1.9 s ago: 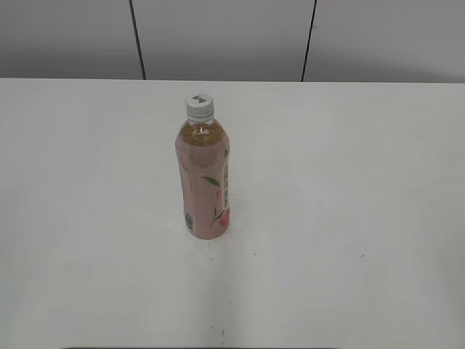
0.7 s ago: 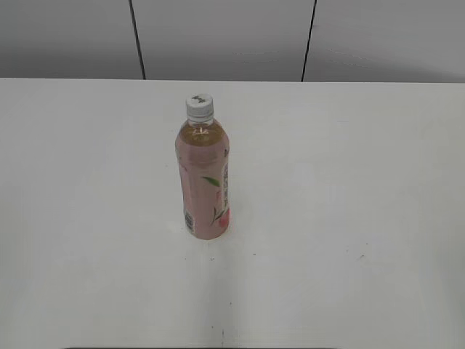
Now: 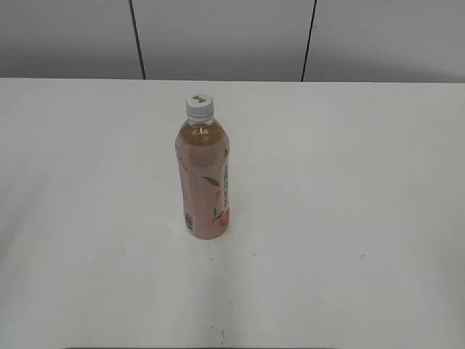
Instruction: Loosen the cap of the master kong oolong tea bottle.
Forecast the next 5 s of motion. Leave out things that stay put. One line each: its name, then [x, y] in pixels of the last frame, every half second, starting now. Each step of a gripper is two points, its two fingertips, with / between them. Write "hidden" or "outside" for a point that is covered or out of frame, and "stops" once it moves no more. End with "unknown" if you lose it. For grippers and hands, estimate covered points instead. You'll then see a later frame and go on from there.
pink oolong tea bottle: [203, 174] [203, 174] [203, 174] [203, 174] [203, 174] [203, 174] [203, 174] [202, 171] [222, 181] [254, 176] [257, 197]
white bottle cap: [200, 105] [200, 105] [200, 105] [200, 105] [200, 105] [200, 105] [199, 104] [196, 100] [222, 108] [255, 101] [260, 127]
robot's left gripper: outside outside [49, 158]/[69, 166] [121, 211]/[147, 235] [147, 167]/[172, 192] [187, 154]/[210, 182] [201, 156]/[222, 179] [208, 159]/[222, 175] [230, 167]/[244, 187] [260, 165]/[277, 184] [262, 186]/[278, 206]

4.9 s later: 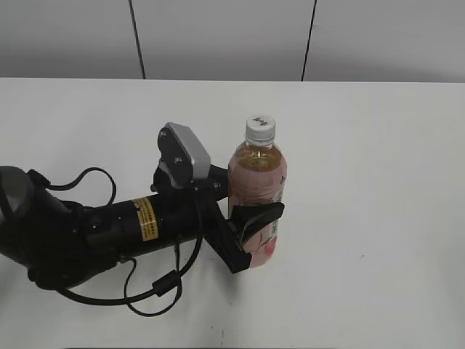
robot's right gripper: outside outside outside outside [446, 119]/outside [271, 97]/[312, 94] [237, 125]/[277, 121] [247, 124]/[271, 121] [250, 128]/[266, 117] [256, 132]/[258, 114] [251, 93]/[267, 71]

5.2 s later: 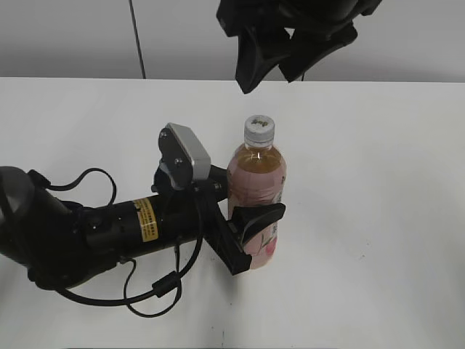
robot's right gripper: [248, 84]/[284, 74] [248, 114]/[293, 108] [233, 137]/[277, 133] [250, 138]/[270, 130] [263, 144]/[256, 124] [266, 147]/[258, 120] [231, 102]/[273, 87] [236, 108]/[280, 106] [234, 133]/[275, 131] [248, 135]/[269, 129] [261, 142]/[254, 122]

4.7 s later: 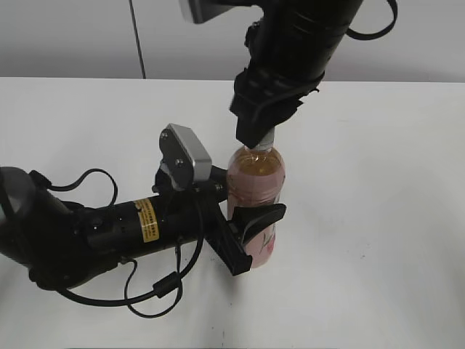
robot's right gripper: [253, 139]/[263, 124] [266, 141]/[255, 121] [257, 144]/[251, 106] [203, 74]/[251, 69] [213, 68]/[261, 71] [236, 125]/[280, 122] [240, 126]/[278, 123] [247, 127]/[270, 124] [256, 133]/[260, 116] [264, 132]/[257, 113] [252, 130]/[266, 96]

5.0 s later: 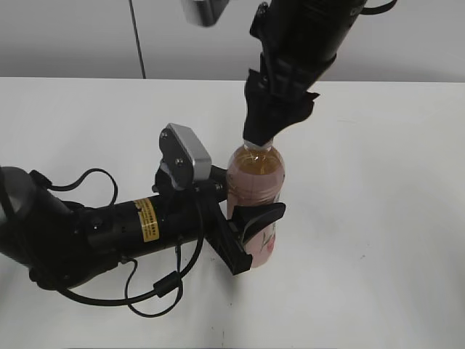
robot's right gripper: [258, 135]/[266, 98] [229, 110]/[278, 109] [242, 129]/[284, 127] [247, 140]/[272, 138] [259, 147]/[262, 129] [267, 148]/[257, 128] [232, 133]/[244, 98] [230, 88]/[276, 86] [243, 128]/[286, 124] [249, 136]/[268, 127] [263, 142]/[252, 123]

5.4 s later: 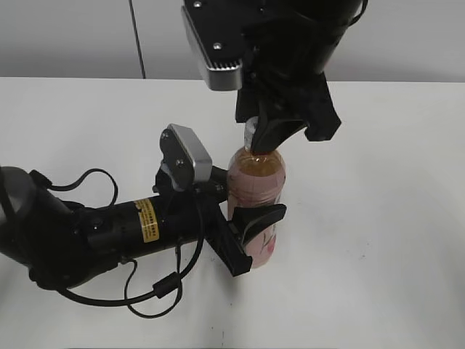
white bottle cap: [259, 129] [259, 129] [259, 129] [260, 129] [260, 127] [254, 96] [340, 112] [364, 168] [357, 229] [355, 245] [354, 246]
robot's left gripper: [265, 188]/[280, 208] [265, 188]/[280, 208] [265, 188]/[280, 208] [265, 188]/[280, 208] [265, 188]/[280, 208] [266, 188]/[280, 209] [267, 190]/[281, 211] [267, 191]/[281, 212] [267, 191]/[282, 212] [267, 190]/[282, 213] [260, 196]/[279, 225]
robot's right gripper: [260, 147]/[245, 119] [226, 101]/[268, 87] [233, 117]/[273, 115] [248, 135]/[270, 130] [264, 141]/[257, 121] [256, 119]/[250, 98] [335, 104]/[349, 90] [382, 222]/[401, 218] [348, 241]/[366, 239] [339, 247]/[370, 243] [339, 248]/[370, 244]

